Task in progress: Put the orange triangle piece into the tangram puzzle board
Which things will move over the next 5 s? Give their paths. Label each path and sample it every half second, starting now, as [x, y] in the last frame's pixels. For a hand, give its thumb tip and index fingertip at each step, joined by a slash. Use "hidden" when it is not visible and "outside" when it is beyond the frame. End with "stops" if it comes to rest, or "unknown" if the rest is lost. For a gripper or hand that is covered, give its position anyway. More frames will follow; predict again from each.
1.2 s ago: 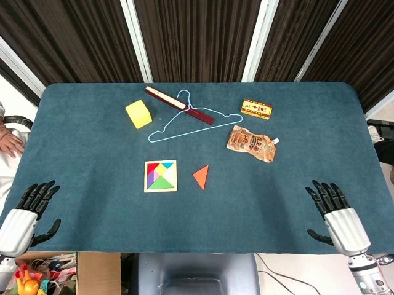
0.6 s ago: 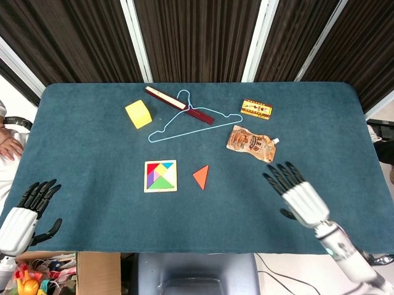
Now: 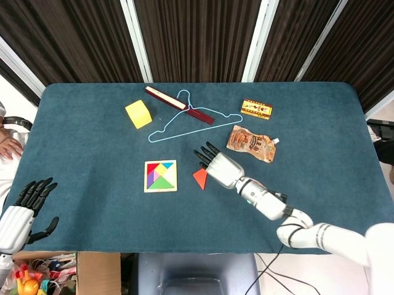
orange triangle piece: [201, 176] [201, 176] [201, 177] [201, 179] [191, 175] [174, 167] hidden hidden hidden [171, 175] hidden
left robot hand: [57, 218]/[57, 184] [56, 216]/[56, 183] [57, 216]/[57, 183] [56, 217]/[55, 184] [54, 218]/[52, 184] [51, 216]/[48, 182] stops
right robot hand: [200, 163]/[195, 151] [194, 168]/[187, 156] [193, 171]/[185, 158] [195, 172]/[185, 158] [185, 165]/[175, 150] [166, 157]/[154, 142] [158, 163]/[144, 150] [154, 168]/[139, 158] [155, 167]/[140, 157] [156, 168]/[141, 158] [155, 170]/[141, 161]

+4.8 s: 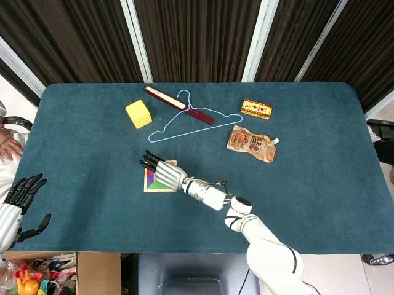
left robot hand: [49, 214]/[46, 180] [50, 214]/[47, 180] [50, 214]/[47, 180] [50, 214]/[48, 180] [52, 213]/[50, 179] [53, 213]/[51, 180] [54, 214]/[53, 180] [54, 214]/[52, 180] [54, 214]/[53, 180] [55, 214]/[55, 181] [52, 210]/[50, 177]
right robot hand: [155, 170]/[140, 162] [156, 170]/[141, 161] [156, 169]/[141, 160] [159, 163]/[146, 150] [160, 164]/[149, 149] [159, 165]/[149, 151] [159, 165]/[149, 152] [159, 167]/[149, 154] [159, 168]/[149, 155] [165, 162]/[155, 152] [285, 189]/[290, 153]

